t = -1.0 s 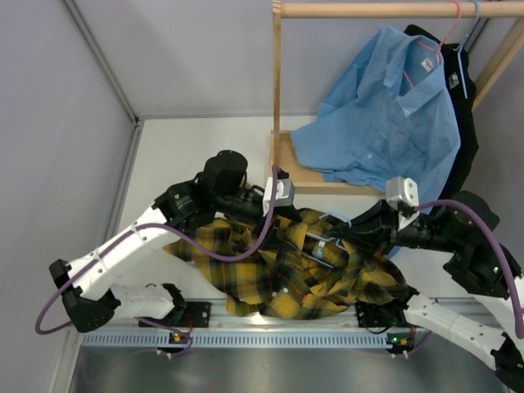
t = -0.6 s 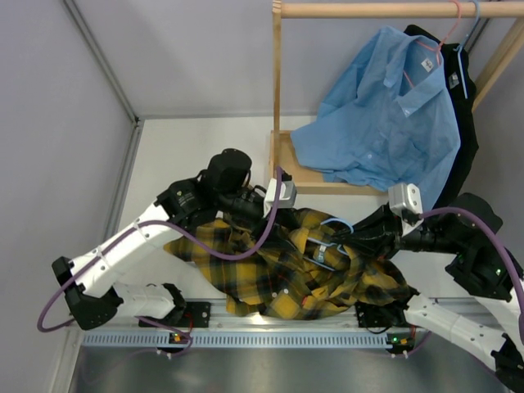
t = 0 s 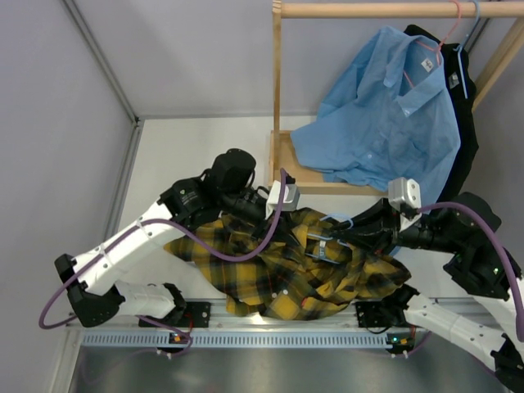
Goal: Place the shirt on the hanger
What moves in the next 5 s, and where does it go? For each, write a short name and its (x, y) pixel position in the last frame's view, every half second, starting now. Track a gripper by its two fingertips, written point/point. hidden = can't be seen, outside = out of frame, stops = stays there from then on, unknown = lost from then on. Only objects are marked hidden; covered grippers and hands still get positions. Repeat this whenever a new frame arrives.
yellow plaid shirt: (287, 263) (284, 261) (282, 260) (282, 260) (283, 258) (296, 243) (345, 187) (388, 157) (376, 171) (364, 166) (376, 139)
light blue hanger: (323, 245) (321, 241) (320, 242) (319, 245) (327, 237) (350, 209) (414, 118) (461, 100) (417, 109) (399, 100) (438, 76)
robot's left gripper: (299, 241)/(299, 242) (297, 236)/(297, 237) (294, 241)/(294, 242) (294, 244)/(294, 246) (301, 230)/(301, 232) (241, 160)/(266, 189) (187, 203)/(219, 212) (190, 211)/(220, 221) (192, 212)/(221, 221) (189, 212)/(219, 220) (180, 210)/(211, 215)
robot's right gripper: (329, 232)/(329, 228) (346, 246)/(352, 215) (365, 271)/(372, 240) (333, 256)/(333, 251) (339, 247)/(340, 246) (363, 218)/(364, 216) (426, 130)/(428, 130) (479, 105)/(481, 105) (405, 136)/(406, 136) (396, 121)/(397, 120) (464, 93)/(466, 93)

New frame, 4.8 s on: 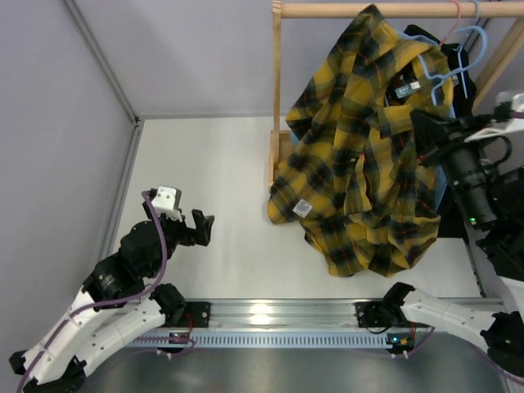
yellow plaid shirt: (366, 151) (387, 125) (378, 144) (378, 152) (357, 178) (356, 158) (351, 160) stops
light blue hanger: (413, 88) (466, 62) (435, 78) (446, 91) (367, 109) (373, 61) (356, 57) (354, 61) stops
robot's left gripper: (181, 210)/(212, 216) (181, 210)/(212, 216) (183, 210)/(214, 216) (183, 210)/(214, 216) (178, 208)/(209, 212) (176, 208)/(207, 211) (175, 208)/(206, 211) (168, 207)/(200, 208) (150, 208)/(182, 200) stops
robot's right gripper: (416, 109)/(418, 109) (467, 83)/(470, 83) (440, 96)/(442, 96) (445, 110)/(447, 110) (365, 130)/(366, 129) (373, 78)/(375, 78) (349, 72)/(351, 71) (332, 83)/(365, 82) (376, 161)/(413, 157) (381, 203)/(419, 200) (386, 203)/(423, 201)

